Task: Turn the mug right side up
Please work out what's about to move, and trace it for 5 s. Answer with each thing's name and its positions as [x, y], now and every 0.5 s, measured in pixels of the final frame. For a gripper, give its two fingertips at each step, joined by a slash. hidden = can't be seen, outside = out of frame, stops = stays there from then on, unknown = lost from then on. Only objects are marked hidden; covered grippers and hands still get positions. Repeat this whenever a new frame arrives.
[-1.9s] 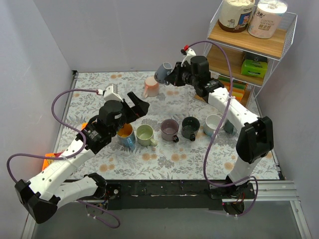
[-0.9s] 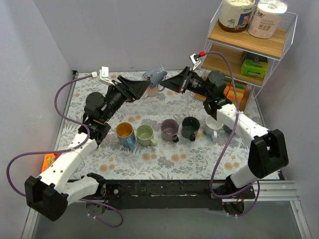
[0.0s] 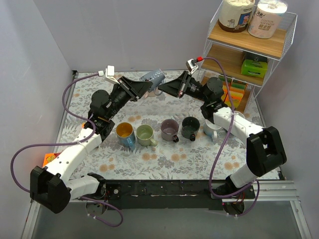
grey-blue mug: [153, 80] [141, 86] [116, 107] [101, 130] [104, 141] [107, 144] stops
robot's left gripper: [150, 82]/[151, 82] [144, 83]/[145, 82] [119, 102]/[120, 101] [103, 129]/[104, 129] [110, 141]/[112, 141] [112, 142]/[114, 141] [108, 141]/[116, 137] [106, 124]/[117, 118] [112, 117]/[128, 111] [126, 103]/[141, 99] [142, 92]/[154, 91]
robot's right gripper: [158, 87]/[158, 87] [156, 92]/[158, 97] [157, 96]/[162, 100] [160, 97]/[164, 101] [162, 98]/[167, 102] [163, 98]/[168, 102] [164, 99]/[169, 103] [166, 97]/[172, 101] [167, 98]/[174, 101] [168, 100]/[176, 104] [170, 103]/[177, 106]

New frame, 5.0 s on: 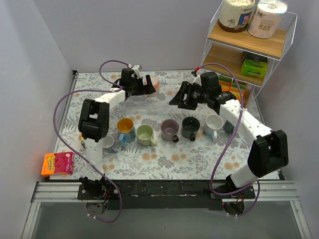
pink mug: [152, 87] [152, 86] [152, 84] [153, 84] [155, 72] [158, 61] [163, 60] [165, 61] [163, 62] [162, 64] [174, 70]
robot's left gripper: [142, 92]/[155, 91] [146, 91]/[152, 91] [149, 90]/[150, 90] [150, 92]/[152, 92] [154, 80]/[156, 79] [155, 70]/[156, 70] [162, 73]/[162, 73] [164, 74]/[164, 73] [162, 76]/[163, 76] [161, 78]/[165, 77] [152, 97]/[162, 96]
robot's right gripper: [170, 103]/[177, 106] [171, 105]/[179, 108] [171, 105]/[179, 108] [171, 105]/[179, 108] [170, 101]/[176, 104] [163, 86]/[165, 88] [160, 82]/[159, 82] [160, 80]/[159, 81] [160, 79]/[160, 79] [160, 80]/[159, 81] [167, 84]/[167, 84]

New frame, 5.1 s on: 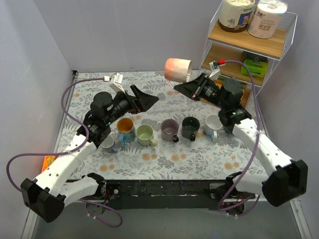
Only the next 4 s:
pink mug: [178, 71] [234, 95] hidden [257, 130] [254, 133] stops
robot's left gripper: [146, 99]/[158, 97] [143, 105]/[156, 103] [148, 107]/[160, 106] [147, 107]/[160, 107] [145, 105]/[158, 105] [144, 105]/[158, 104] [145, 105]/[159, 105] [143, 106]/[159, 103] [140, 98]/[157, 96]
robot's right gripper: [175, 86]/[175, 87] [227, 109]/[229, 109] [254, 128]/[256, 129] [250, 139]/[251, 141] [247, 142]/[248, 143] [247, 143]/[248, 144] [243, 129]/[256, 140] [251, 96]/[267, 107] [232, 78]/[248, 81]

